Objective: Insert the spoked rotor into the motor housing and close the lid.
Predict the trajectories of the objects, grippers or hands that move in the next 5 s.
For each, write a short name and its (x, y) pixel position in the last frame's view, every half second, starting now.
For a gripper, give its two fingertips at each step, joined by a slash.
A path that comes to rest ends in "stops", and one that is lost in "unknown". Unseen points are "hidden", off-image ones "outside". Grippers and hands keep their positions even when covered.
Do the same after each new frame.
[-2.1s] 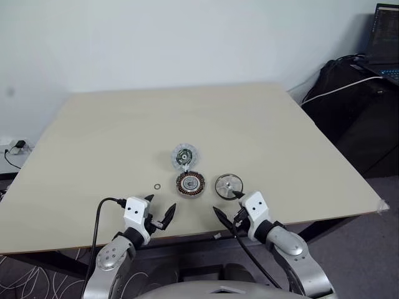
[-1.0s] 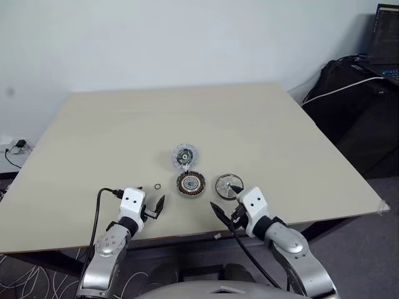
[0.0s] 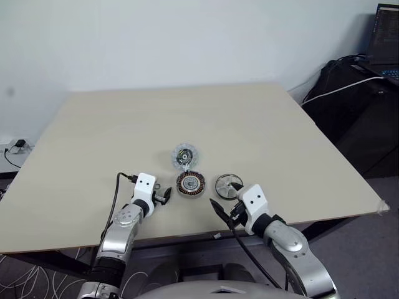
small metal washer: (157, 186) (158, 186) (159, 186) (163, 180) (175, 171) (193, 181) (194, 183) (193, 184) (193, 184) hidden hidden
left gripper: (150, 181)/(171, 187) (150, 181)/(171, 187) (154, 182)/(168, 185) (160, 177)/(165, 178) (172, 167)/(177, 170) (191, 178)/(194, 180) (187, 181)/(191, 183) (160, 186)/(163, 185) (143, 189)/(146, 188) (152, 193)/(155, 192) (162, 197)/(165, 196)
right gripper: (209, 198)/(231, 183) (209, 198)/(230, 182) (210, 197)/(230, 182) (210, 196)/(231, 181) (209, 195)/(231, 180) (209, 194)/(231, 179) (209, 193)/(229, 180) (205, 191)/(219, 180) (200, 192)/(206, 184) (194, 190)/(199, 184) (189, 188)/(192, 184)

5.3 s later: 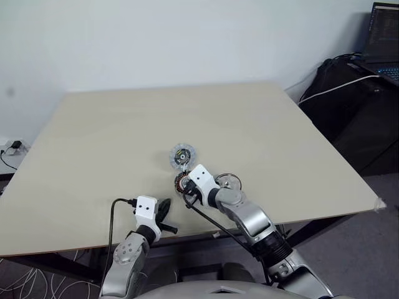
right gripper: (185, 187)/(188, 184) (186, 186)/(188, 183) (186, 186)/(188, 183) (185, 184)/(187, 182) (190, 178)/(192, 175) (190, 178)/(192, 176) (191, 180)/(193, 178) (192, 183)/(194, 180) (187, 183)/(189, 180) (207, 181)/(211, 179) (240, 176)/(249, 177)

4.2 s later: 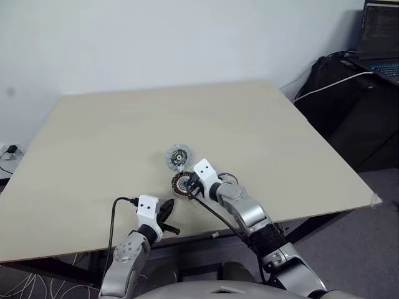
spoked rotor: (224, 186) (225, 186) (226, 186) (226, 186) (225, 186) (227, 184) (215, 182) (194, 182) (182, 180) stops
right gripper: (186, 183)/(188, 181) (220, 179)/(226, 178) (245, 177)/(253, 176) (233, 183)/(233, 178) (230, 189)/(229, 184) (234, 188)/(232, 183) (223, 185)/(222, 181) (202, 183)/(200, 179) (190, 180)/(189, 176) (195, 174)/(194, 170) (200, 168)/(199, 163)

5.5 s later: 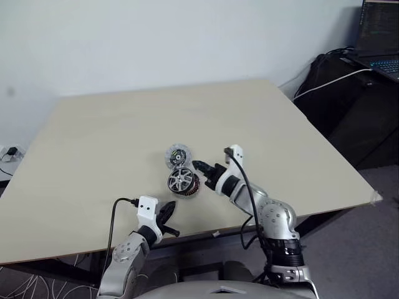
right gripper: (193, 164)/(193, 161) (178, 174)/(178, 171) (181, 175)/(180, 173) (178, 173)/(177, 170) (182, 174)/(182, 171) (184, 169)/(184, 167) (179, 158)/(178, 155) (170, 183)/(170, 180) (170, 192)/(170, 188) (174, 188)/(173, 185) (173, 185)/(173, 183)

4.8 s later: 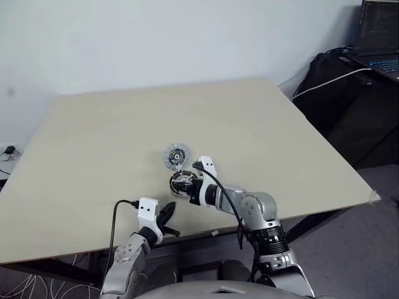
spoked rotor: (183, 183) (183, 183) (185, 183) (184, 183) (184, 183) (184, 183) (184, 183) (187, 181) (207, 177) (219, 181) (209, 186)
motor housing with copper coils: (184, 186) (184, 186) (185, 185) (185, 185) (185, 185) (185, 185) (185, 185) (187, 183) (206, 180) (217, 184) (207, 188)
round grey lid with circuit board: (177, 156) (177, 156) (178, 156) (178, 156) (178, 156) (178, 156) (178, 156) (184, 154) (216, 151) (244, 169) hidden
right gripper: (172, 186)/(171, 184) (173, 183)/(174, 181) (175, 181)/(177, 179) (183, 185)/(183, 178) (191, 188)/(190, 178) (194, 190)/(189, 179) (194, 192)/(186, 176) (194, 189)/(187, 175) (209, 188)/(206, 173) (211, 191)/(212, 174) (197, 192)/(199, 187)

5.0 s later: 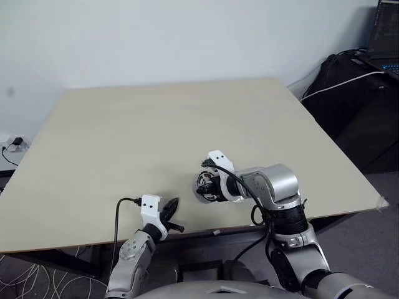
spoked rotor: (209, 186) (205, 186) (200, 186) (197, 186) (197, 186) (200, 186) (199, 186) (199, 186) (199, 186) hidden hidden
motor housing with copper coils: (207, 188) (203, 188) (199, 188) (197, 188) (197, 188) (200, 188) stops
round grey lid with circuit board: hidden hidden hidden (224, 178) (223, 178) (226, 178) (214, 180) (204, 184) stops
right gripper: (197, 192)/(199, 187) (193, 169)/(199, 164) (190, 147)/(198, 142) (231, 148)/(240, 139) (251, 194)/(255, 177) (229, 190)/(236, 183) (217, 183)/(221, 178) (204, 185)/(206, 182) (193, 194)/(196, 190) (188, 192)/(191, 187) (183, 184)/(192, 171)

